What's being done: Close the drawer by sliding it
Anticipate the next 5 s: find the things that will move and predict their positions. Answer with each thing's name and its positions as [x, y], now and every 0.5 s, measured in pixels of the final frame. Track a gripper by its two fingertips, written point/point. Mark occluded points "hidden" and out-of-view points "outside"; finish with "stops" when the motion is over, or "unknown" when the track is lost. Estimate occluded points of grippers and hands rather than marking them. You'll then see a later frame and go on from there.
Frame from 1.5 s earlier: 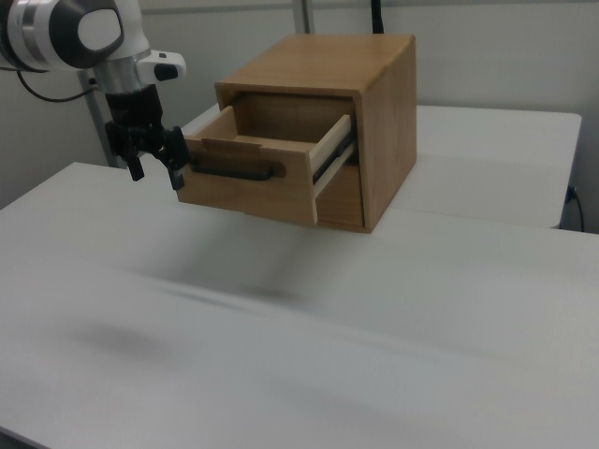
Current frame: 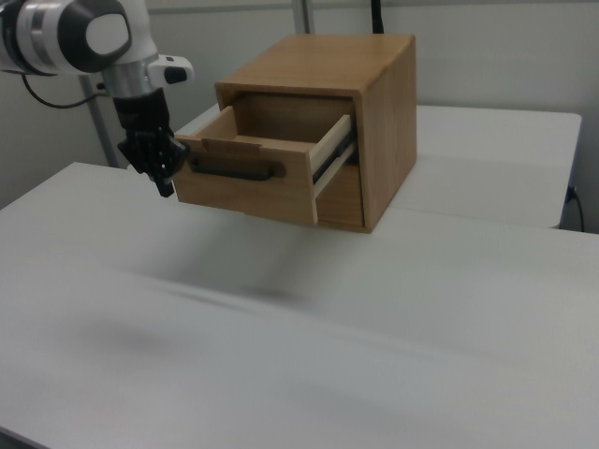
wooden drawer with black handle: [268, 161] [268, 161] [270, 158] [273, 154] [280, 144] [287, 134] [291, 127] stops
gripper: [169, 195]/[168, 195] [189, 209]/[188, 209] [211, 214]/[211, 214] [238, 193]/[238, 193] [264, 168]/[264, 168] [282, 140]/[282, 140] [285, 132]/[285, 132] [286, 132]/[286, 132] [280, 163]/[280, 163] [238, 199]/[238, 199] [193, 193]/[193, 193]

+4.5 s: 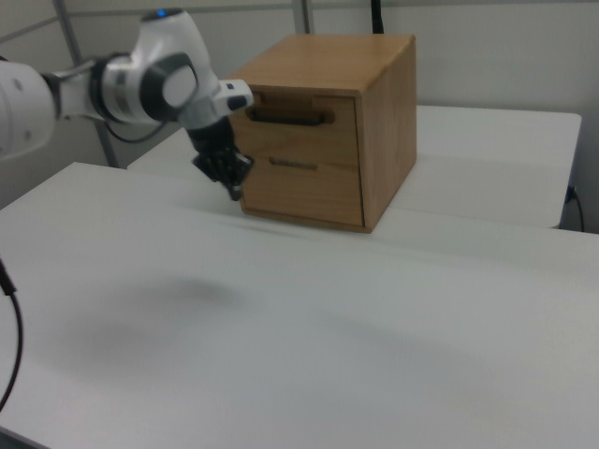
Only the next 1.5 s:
gripper: [240, 198]/[240, 198] [194, 193]/[194, 193] [188, 193]/[171, 190] [196, 191]/[157, 184]

